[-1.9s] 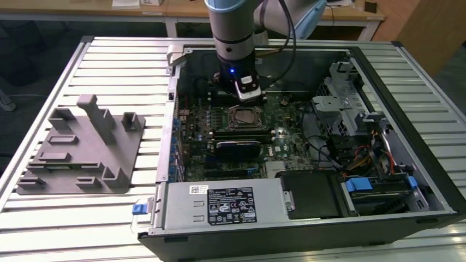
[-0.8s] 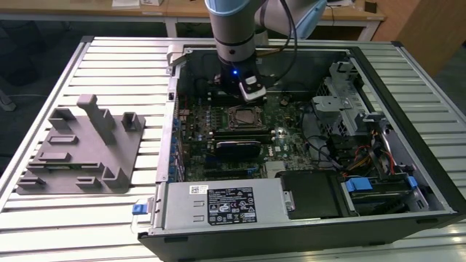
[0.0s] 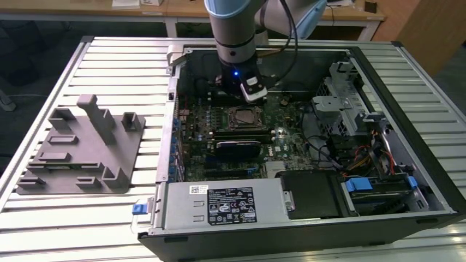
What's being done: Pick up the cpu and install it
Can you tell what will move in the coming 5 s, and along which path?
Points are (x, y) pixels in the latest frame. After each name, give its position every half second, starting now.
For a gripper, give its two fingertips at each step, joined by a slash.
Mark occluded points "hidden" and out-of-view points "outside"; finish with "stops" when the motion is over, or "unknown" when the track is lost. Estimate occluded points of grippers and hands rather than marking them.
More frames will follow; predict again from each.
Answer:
gripper: (244, 102)/(244, 102) (245, 103)/(244, 103) (245, 104)/(245, 104) (246, 105)/(246, 105) (247, 106)/(247, 106) (247, 104)/(247, 104) (247, 102)/(247, 102) (247, 99)/(247, 99) (248, 101)/(248, 101) (248, 106)/(248, 106) (249, 110)/(249, 110)

